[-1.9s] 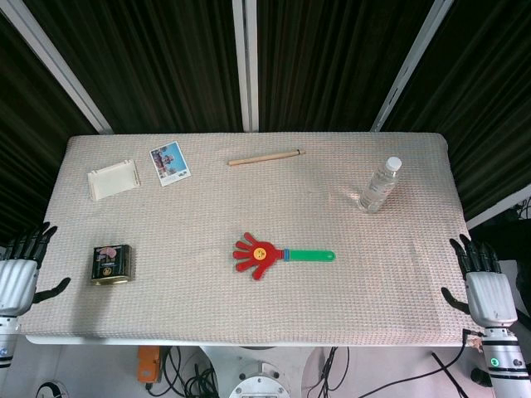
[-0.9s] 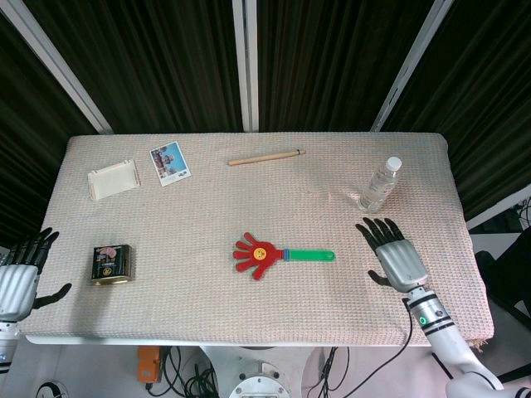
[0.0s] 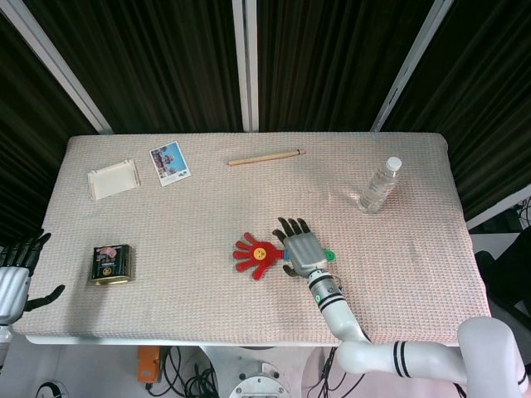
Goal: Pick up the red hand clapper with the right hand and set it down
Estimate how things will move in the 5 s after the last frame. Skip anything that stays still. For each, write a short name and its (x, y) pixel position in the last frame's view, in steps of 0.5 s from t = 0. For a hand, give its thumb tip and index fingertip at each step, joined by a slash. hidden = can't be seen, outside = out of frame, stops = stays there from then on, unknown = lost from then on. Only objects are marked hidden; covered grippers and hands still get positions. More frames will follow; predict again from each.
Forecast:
red hand clapper with green handle: (277, 255) (277, 255) (276, 253) (275, 252) (274, 251) (271, 247) (273, 239) (277, 226) (287, 204) (283, 210) (289, 233)
right robot hand: (284, 266)/(273, 232) (284, 263)/(275, 239) (281, 259)/(274, 240) (279, 256)/(274, 242) (277, 254)/(273, 243) (274, 250)/(271, 239) (275, 244)/(273, 231) (280, 232)/(279, 219) (292, 216)/(292, 201) (290, 221)/(289, 205) (294, 237)/(289, 225)

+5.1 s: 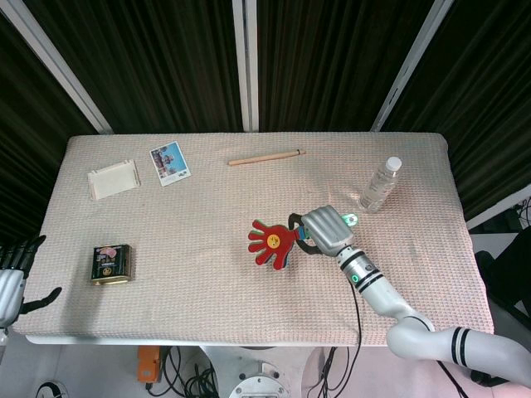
red hand clapper with green handle: (293, 237) (285, 223) (319, 174) (297, 212) (311, 229) (295, 206) (332, 172) (289, 223) (287, 231) (270, 235) (266, 244)
right robot hand: (297, 240)/(291, 229) (292, 227)/(289, 214) (321, 197)/(324, 178) (305, 220)/(303, 205) (315, 232)/(309, 220) (304, 216)/(303, 201) (326, 197)/(336, 177) (296, 227)/(294, 214) (293, 235)/(290, 221) (274, 240)/(271, 227) (288, 253)/(280, 209)

